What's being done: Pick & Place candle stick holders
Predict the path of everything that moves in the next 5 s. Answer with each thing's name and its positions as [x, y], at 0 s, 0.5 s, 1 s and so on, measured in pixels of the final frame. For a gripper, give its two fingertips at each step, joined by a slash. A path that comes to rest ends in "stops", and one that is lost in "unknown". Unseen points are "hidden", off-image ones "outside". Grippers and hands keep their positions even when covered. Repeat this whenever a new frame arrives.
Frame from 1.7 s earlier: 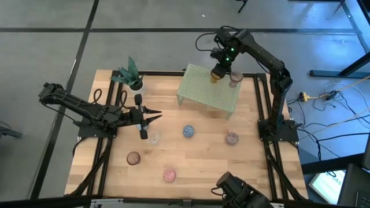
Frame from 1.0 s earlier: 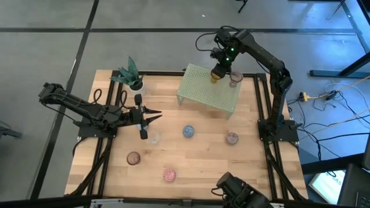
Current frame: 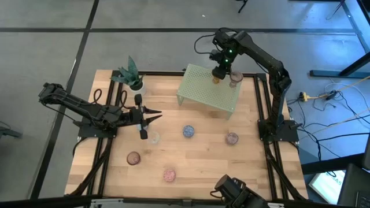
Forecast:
robot's left gripper: [162, 112]/[162, 115] [162, 112]/[162, 115] [162, 112]/[162, 115] [162, 112]/[162, 115] [162, 112]/[162, 115] [163, 113]/[164, 115] [166, 111]/[167, 116] [158, 123]/[159, 127] [155, 129]/[156, 134] [152, 131]/[153, 135] [154, 134]/[154, 134]
robot's right gripper: [217, 76]/[219, 72] [219, 76]/[221, 72] [214, 69]/[217, 64] [211, 77]/[212, 71] [214, 104]/[212, 97] [221, 126]/[218, 120] [222, 131]/[220, 124] [227, 138]/[224, 132] stops

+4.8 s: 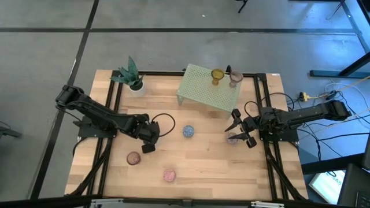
clear glass candle holder: [153, 138] [161, 132] [169, 126] [178, 113] [187, 91] [193, 80] [195, 83] [194, 83] [193, 83] [193, 83] [194, 78]
robot's left gripper: [153, 134]/[153, 135] [156, 133]/[156, 133] [168, 124]/[168, 125] [179, 104]/[179, 105] [186, 81]/[186, 81] [191, 74]/[191, 75] [193, 78]/[193, 79] [192, 78]/[193, 78] [190, 77]/[191, 77] [191, 76]/[191, 77] [192, 74]/[193, 75]
robot's right gripper: [228, 138]/[225, 132] [228, 137]/[225, 130] [224, 128]/[223, 121] [224, 127]/[223, 120] [224, 127]/[223, 121] [224, 127]/[223, 121] [223, 128]/[222, 122] [223, 123]/[222, 117] stops

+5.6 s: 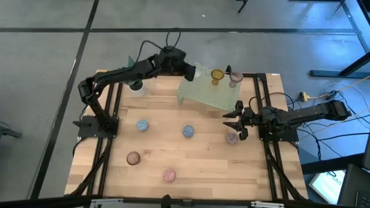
clear glass candle holder: [196, 70] [195, 62] [193, 70] [193, 73] [195, 75] [197, 77] [199, 79] [201, 83] [195, 81] [191, 81] [188, 81]
robot's left gripper: [195, 66]/[195, 66] [195, 62]/[196, 62] [193, 70]/[194, 71] [192, 73]/[193, 73] [192, 73]/[194, 74] [196, 70]/[197, 71] [197, 78]/[199, 79] [199, 82]/[199, 82] [191, 80]/[191, 81] [189, 74]/[190, 75] [185, 81]/[186, 81]

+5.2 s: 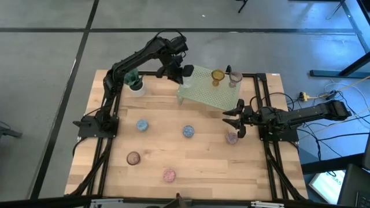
clear glass candle holder: [187, 81] [188, 88] [190, 91] [189, 95] [185, 109] [186, 132] [188, 139] [187, 144] [186, 147] stops
robot's left gripper: [182, 85]/[182, 85] [183, 92]/[184, 92] [184, 93]/[186, 93] [184, 94]/[184, 94] [180, 108]/[180, 108] [183, 126]/[183, 127] [185, 136]/[185, 137] [181, 145]/[181, 146] [180, 148]/[180, 148] stops
robot's right gripper: [223, 119]/[223, 113] [223, 119]/[223, 113] [223, 119]/[223, 114] [223, 120]/[223, 114] [223, 120]/[223, 114] [225, 124]/[224, 117] [225, 126]/[224, 119] [224, 129]/[223, 122] stops

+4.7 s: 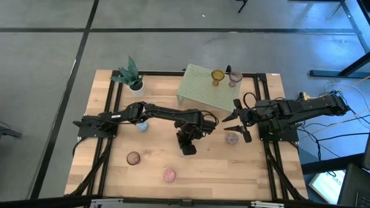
robot's left gripper: [180, 146]/[181, 149] [181, 147]/[182, 150] [183, 148]/[184, 152] [184, 146]/[185, 151] [183, 141]/[183, 146] [181, 141]/[181, 146] [162, 122]/[164, 128] [183, 143]/[184, 148] [186, 144]/[187, 149] [185, 145]/[186, 150] [184, 147]/[185, 152]

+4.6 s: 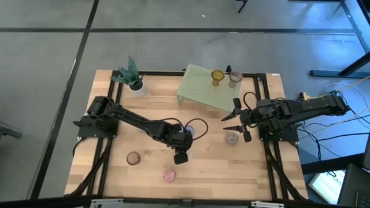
clear glass candle holder: [186, 154] [188, 151] [190, 148] [191, 146] [193, 105] [193, 73] [188, 76] stops
robot's left gripper: [185, 145]/[186, 150] [183, 148]/[184, 152] [185, 150]/[185, 150] [192, 138]/[192, 139] [195, 98]/[196, 99] [194, 72]/[195, 72] [185, 73]/[186, 74] [184, 74]/[185, 75] [184, 74]/[185, 75] stops

